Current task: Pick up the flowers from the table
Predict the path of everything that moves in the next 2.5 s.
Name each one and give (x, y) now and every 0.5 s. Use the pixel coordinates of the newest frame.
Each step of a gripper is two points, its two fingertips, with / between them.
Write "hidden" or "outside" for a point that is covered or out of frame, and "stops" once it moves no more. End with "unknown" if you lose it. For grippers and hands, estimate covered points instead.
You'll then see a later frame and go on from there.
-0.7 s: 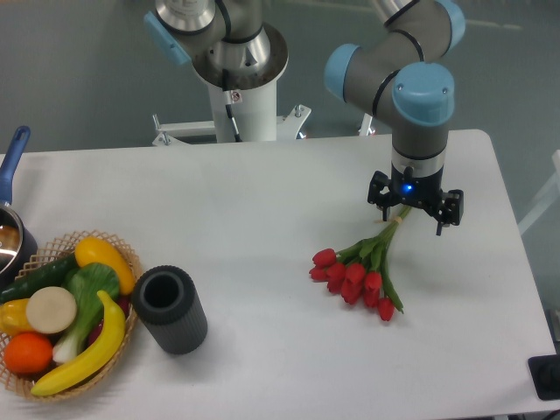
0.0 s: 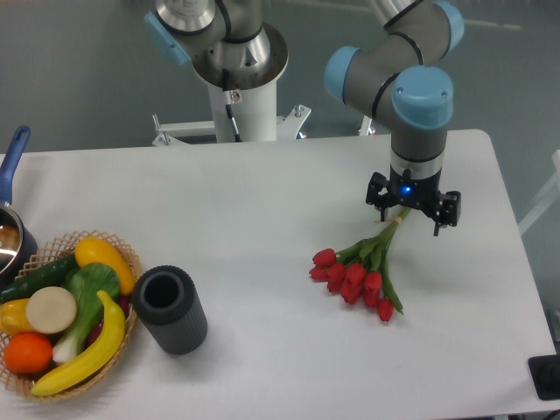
bunch of red tulips: (369, 256) (369, 256) (369, 256) (369, 256) (391, 251) (413, 245)
gripper: (436, 229)/(388, 216) (409, 229)/(364, 214) (390, 244)/(349, 225) (385, 260)/(350, 242) (372, 249)/(370, 248) (408, 238)/(405, 237)

